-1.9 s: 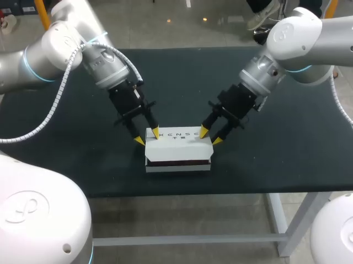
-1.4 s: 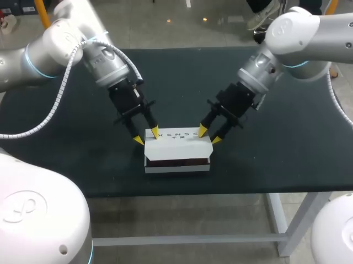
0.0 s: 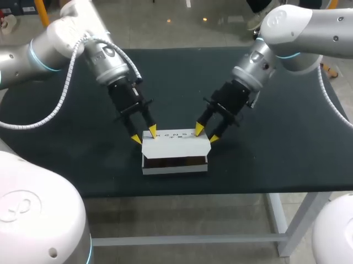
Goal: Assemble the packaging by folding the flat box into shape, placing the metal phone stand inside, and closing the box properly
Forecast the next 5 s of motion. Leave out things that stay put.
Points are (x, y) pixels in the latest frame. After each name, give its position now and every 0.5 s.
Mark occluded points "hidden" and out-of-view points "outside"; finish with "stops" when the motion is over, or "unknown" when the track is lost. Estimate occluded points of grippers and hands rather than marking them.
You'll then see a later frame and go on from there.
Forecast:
robot's right gripper: (205, 137) (204, 136) (203, 135) (202, 134) (201, 134) (200, 133) (198, 132) (198, 131) (198, 132) (198, 134) (198, 136)

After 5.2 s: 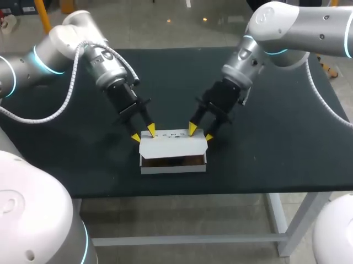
robot's left gripper: (146, 136) (146, 138) (143, 138) (143, 138) (140, 137) (136, 133) (132, 128) (146, 118) (151, 118) (151, 122) (150, 135)

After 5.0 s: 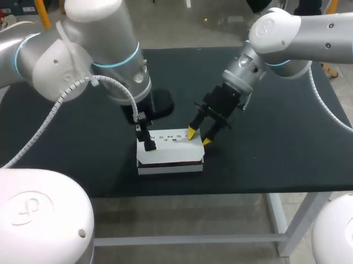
robot's left gripper: (150, 135) (155, 135) (153, 143) (156, 146) (157, 146) (159, 147) (159, 150) (159, 151) (159, 154) stops

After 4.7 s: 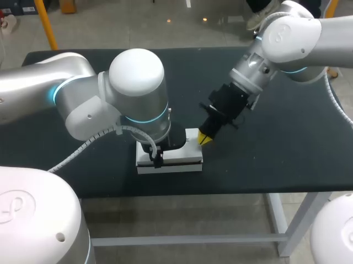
robot's left gripper: (159, 155) (158, 154) (158, 154) (158, 155) (158, 155) (149, 147) (143, 152) (142, 156) (142, 157) (145, 154) (145, 157)
robot's right gripper: (203, 141) (199, 146) (199, 150) (200, 152) (200, 153) (199, 153) (198, 154) (198, 154) (198, 157) (197, 151) (198, 158)

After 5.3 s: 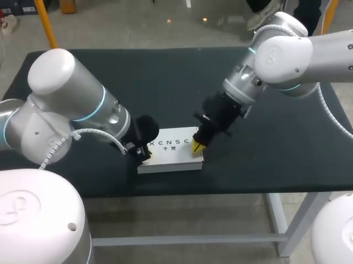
white cardboard box: (169, 150) (169, 150) (169, 150) (169, 150) (169, 150) (169, 150) (169, 150) (169, 149) (169, 145) (167, 134) (164, 123)
robot's left gripper: (148, 155) (154, 157) (157, 163) (159, 167) (170, 180) (173, 184) (171, 178) (167, 171) (169, 164) (168, 153) (165, 140)
robot's right gripper: (197, 148) (210, 124) (225, 114) (234, 110) (251, 105) (256, 101) (266, 99) stops

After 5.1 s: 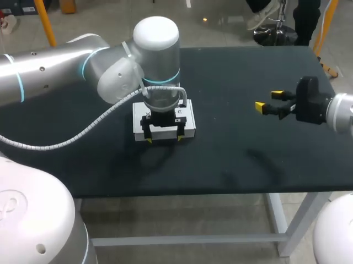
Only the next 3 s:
white cardboard box: (164, 120) (160, 107) (156, 92) (155, 81) (154, 73) stops
robot's left gripper: (164, 137) (159, 122) (155, 106) (152, 92) (151, 84) (151, 86) (149, 95)

